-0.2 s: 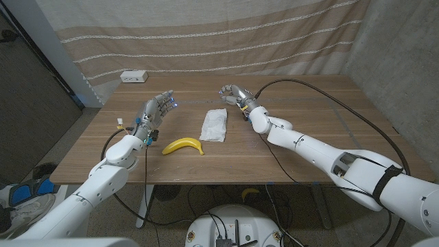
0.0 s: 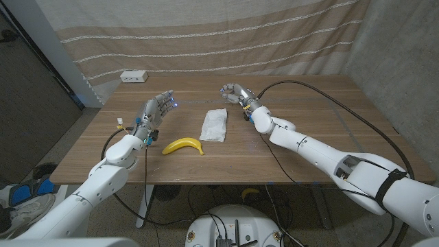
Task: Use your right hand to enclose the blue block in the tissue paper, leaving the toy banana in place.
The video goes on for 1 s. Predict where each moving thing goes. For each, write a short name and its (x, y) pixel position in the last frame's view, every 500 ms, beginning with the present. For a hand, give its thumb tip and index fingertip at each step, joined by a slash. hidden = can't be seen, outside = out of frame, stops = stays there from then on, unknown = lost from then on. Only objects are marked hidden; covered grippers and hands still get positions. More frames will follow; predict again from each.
right robot hand: (223, 95)/(221, 91) (228, 91)/(225, 85) (234, 88)/(230, 80)

